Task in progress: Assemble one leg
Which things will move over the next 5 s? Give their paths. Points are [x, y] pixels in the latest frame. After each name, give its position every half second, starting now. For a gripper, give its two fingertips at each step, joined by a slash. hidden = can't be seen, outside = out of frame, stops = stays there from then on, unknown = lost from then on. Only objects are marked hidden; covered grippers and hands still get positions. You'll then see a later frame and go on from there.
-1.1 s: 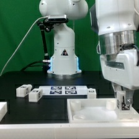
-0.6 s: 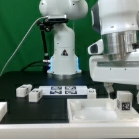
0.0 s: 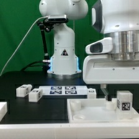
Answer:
gripper: [113, 101]/outside [113, 102]/[138, 100] [119, 101]/[130, 100] [116, 101]/[128, 101] [118, 101]/[128, 102] [119, 101]/[124, 103] [121, 101]/[124, 103] [119, 100]/[134, 104] [114, 101]/outside [111, 102]/[138, 101] [113, 103]/[129, 102]

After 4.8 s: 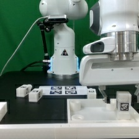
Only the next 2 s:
white table leg with tags: [124, 106] [121, 106] [114, 106] [108, 106] [107, 106]
white square tabletop: [101, 112] [99, 112] [93, 111] [89, 110] [88, 110]
gripper: [108, 103]/[134, 102] [115, 102]/[127, 102] [111, 102]/[123, 103] [103, 102]/[113, 103] [98, 101]/[117, 104]

